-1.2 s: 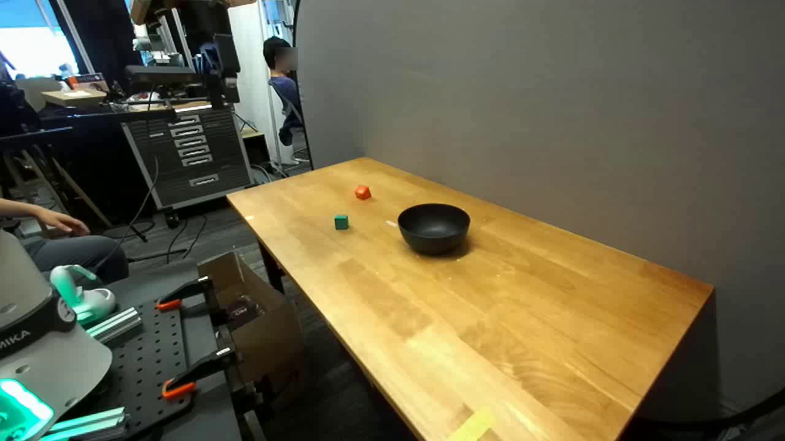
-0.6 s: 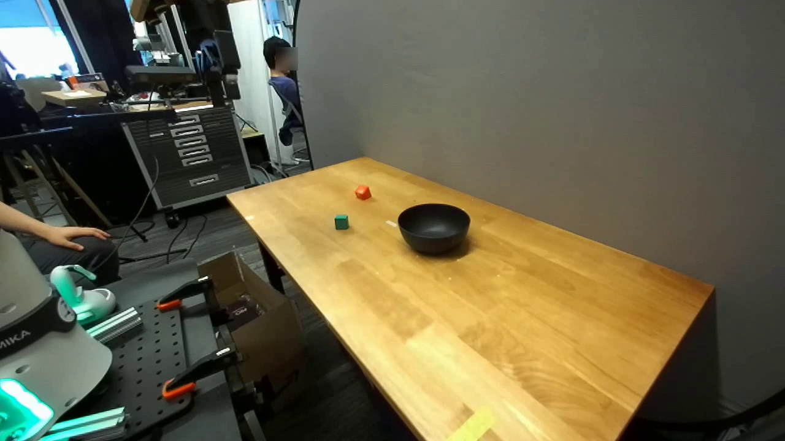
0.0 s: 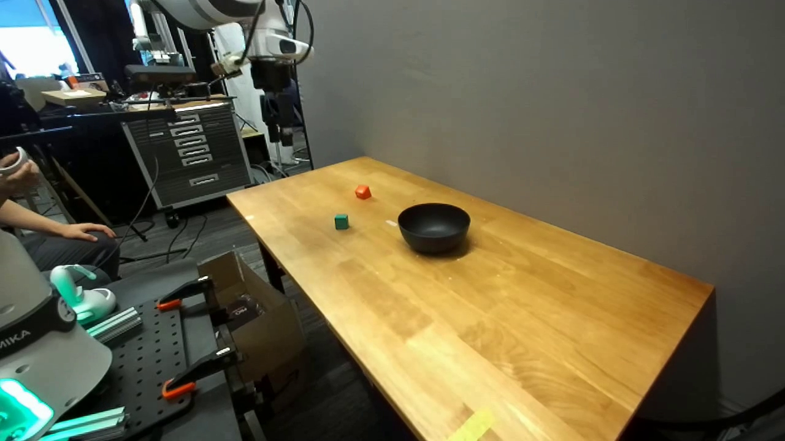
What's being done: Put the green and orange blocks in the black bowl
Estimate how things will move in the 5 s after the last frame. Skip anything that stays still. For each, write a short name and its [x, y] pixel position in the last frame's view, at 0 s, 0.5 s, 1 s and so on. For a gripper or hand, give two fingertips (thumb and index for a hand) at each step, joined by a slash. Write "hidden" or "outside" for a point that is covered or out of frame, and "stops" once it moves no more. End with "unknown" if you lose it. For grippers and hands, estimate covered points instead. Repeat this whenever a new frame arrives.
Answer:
green block: [341, 222] [341, 222] [341, 222] [341, 222] [343, 217] [350, 201] [358, 185] [380, 181] [409, 208] [420, 233] [420, 234]
human hand on the right: [17, 157]/[34, 168] [47, 171]/[64, 181] [46, 189]/[63, 197] [31, 208]/[47, 215] [18, 220]/[34, 226] [14, 213]/[30, 217] [10, 206]/[26, 208] [33, 207]/[48, 206] [64, 202]/[80, 204] [65, 176]/[82, 184] [75, 159]/[91, 167]
gripper: [289, 146]/[277, 143] [332, 187]/[321, 178] [351, 205]/[343, 193] [345, 211]/[341, 198] [340, 229]/[338, 215] [336, 227]/[335, 221] [338, 190]/[338, 188] [371, 179]/[369, 178] [414, 201]/[411, 200] [406, 209]/[396, 201] [371, 195]/[359, 184]

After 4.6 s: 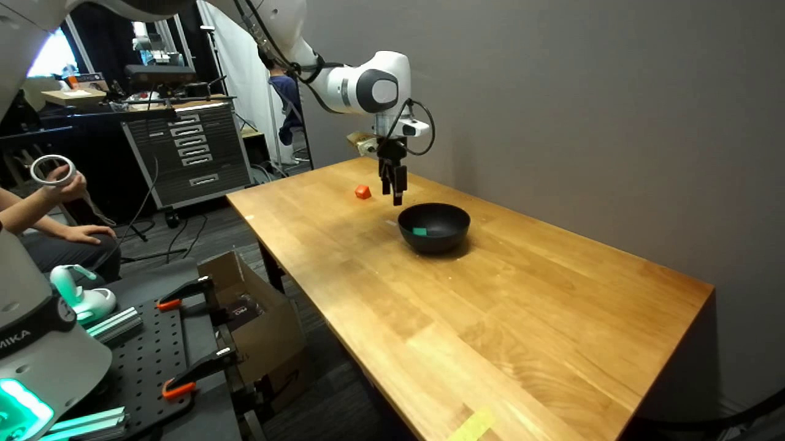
orange block: [363, 192] [363, 192] [363, 192] [363, 192] [363, 192] [365, 192] [392, 185] [421, 181] [443, 180] [430, 212] [425, 223]
human hand on the right: [64, 169]/[80, 178] [78, 156]/[94, 165] [95, 147]/[110, 155] [109, 139]/[123, 145] [111, 134]/[124, 134] [94, 147]/[108, 144] [54, 169]/[68, 170] [25, 194]/[40, 200] [8, 219]/[24, 230] outside outside
gripper: [398, 205]/[387, 195] [367, 194]/[355, 182] [356, 197]/[341, 186] [359, 206]/[341, 196] [371, 199]/[351, 191] [372, 195]/[360, 192] [399, 190]/[389, 189] [435, 179]/[426, 181] [456, 181]/[448, 183] [454, 187]/[444, 188] [438, 174]/[425, 170]

